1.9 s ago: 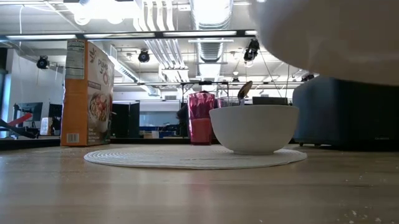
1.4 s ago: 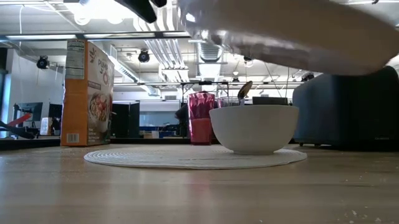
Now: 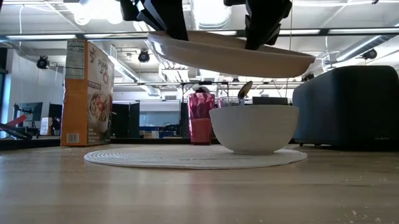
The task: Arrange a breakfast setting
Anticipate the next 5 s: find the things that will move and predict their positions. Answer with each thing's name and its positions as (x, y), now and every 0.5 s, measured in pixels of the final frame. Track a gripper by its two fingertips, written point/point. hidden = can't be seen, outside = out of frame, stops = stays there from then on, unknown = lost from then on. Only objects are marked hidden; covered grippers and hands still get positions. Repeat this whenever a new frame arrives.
beige plate: (231, 55) (204, 63) (123, 121) (137, 129) (161, 97) (155, 125) (153, 135) (150, 146) stops
round white woven placemat: (196, 156) (196, 156) (196, 156) (203, 152) stops
robot's left gripper: (183, 47)/(184, 46) (173, 49)/(173, 48) (133, 85)/(133, 85) (136, 106)/(136, 106) (149, 75)/(149, 75) (146, 106)/(146, 106) (135, 120)/(135, 121) (141, 115)/(146, 118) (196, 62)/(198, 54) (203, 115)/(203, 115) (195, 146)/(195, 146)
robot's right gripper: (253, 51)/(253, 51) (254, 35)/(252, 46) (263, 31)/(261, 43) (267, 29)/(265, 42) (268, 30)/(266, 42) (270, 32)/(267, 43) (269, 33)/(267, 44) (269, 33)/(267, 44) (277, 41)/(274, 51) (289, 47)/(286, 58) (266, 70)/(264, 77)

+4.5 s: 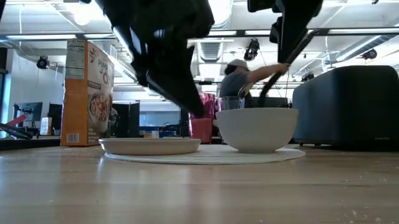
beige plate: (150, 146) (150, 146) (150, 146) (147, 146) (140, 147) (126, 149) stops
white bowl: (256, 129) (256, 129) (256, 129) (257, 128) (259, 126) (264, 123) (255, 127) stops
round white woven placemat: (204, 154) (204, 154) (204, 154) (202, 154) (199, 156) (192, 159) stops
robot's left gripper: (203, 115)/(203, 115) (195, 146)/(195, 146) (197, 143)/(197, 143) (194, 153)/(194, 153) (191, 158)/(191, 158) (193, 155)/(193, 155) (202, 129)/(202, 129) (194, 82)/(194, 82) (149, 34)/(149, 34) (102, 50)/(102, 50) (104, 34)/(104, 34)
robot's right gripper: (289, 47)/(286, 58) (266, 70)/(264, 77) (266, 106)/(269, 110) (278, 137)/(281, 139) (284, 150)/(286, 151) (299, 145)/(300, 148) (302, 127)/(300, 130) (325, 90)/(321, 93) (326, 73)/(327, 78) (300, 65)/(304, 70) (285, 72)/(291, 75)

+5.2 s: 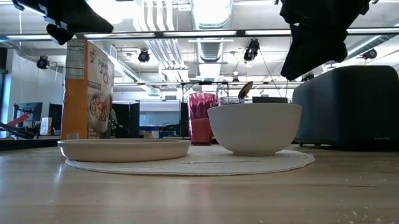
robot's left gripper: (113, 29)/(113, 29) (116, 30)/(116, 30) (124, 41)/(124, 41) (127, 43)/(127, 43) (127, 43)/(127, 43) (125, 46)/(129, 39) (133, 51)/(140, 44) (142, 52)/(149, 46) (168, 51)/(171, 49) (182, 73)/(182, 73) (193, 82)/(193, 84)
robot's right gripper: (287, 72)/(292, 75) (295, 75)/(298, 79) (289, 69)/(294, 74) (275, 61)/(281, 68) (267, 54)/(272, 62) (264, 55)/(270, 63) (259, 42)/(264, 50) (260, 41)/(263, 49) (259, 38)/(262, 46) (259, 31)/(260, 38) (272, 47)/(274, 53)

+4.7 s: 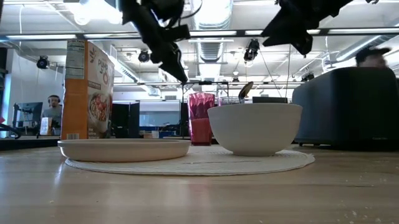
pink translucent cup: (201, 119) (201, 119) (201, 119) (200, 119) (197, 119) (195, 116) (193, 113) (191, 110) stops
robot's left gripper: (186, 81)/(186, 82) (194, 84)/(193, 86) (197, 93)/(195, 96) (198, 99)/(197, 101) (197, 101)/(197, 101) (189, 92)/(189, 92) (191, 74)/(191, 74) (190, 81)/(190, 81) (189, 83)/(189, 83) (190, 84)/(190, 84) (193, 84)/(193, 83)
robot's right gripper: (263, 36)/(265, 43) (272, 47)/(274, 53) stops

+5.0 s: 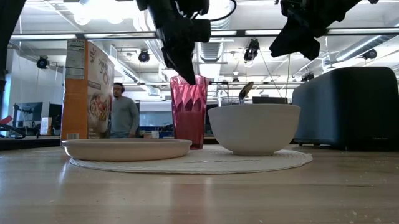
robot's left gripper: (193, 84)/(193, 83) (176, 65)/(177, 64) (147, 73)/(151, 72) (125, 95)/(134, 94) (99, 102)/(118, 101) (61, 96)/(85, 100) (46, 97)/(76, 103) (57, 103)/(86, 106) (60, 107)/(88, 109) (68, 110)/(94, 112) (75, 111)/(99, 113)

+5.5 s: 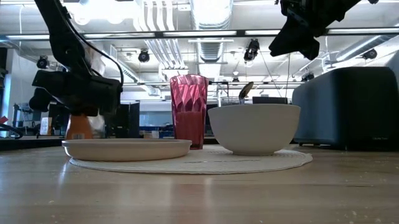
orange cereal box: (85, 95) (92, 80) (98, 66) (105, 52) (101, 38) (104, 20) (105, 19) (124, 17) (138, 15) (161, 16) (184, 18)
robot's left gripper: (83, 112)/(90, 113) (99, 106)/(100, 107) (114, 83)/(115, 84) (98, 57)/(99, 57) (87, 24)/(88, 24) outside outside outside outside outside outside

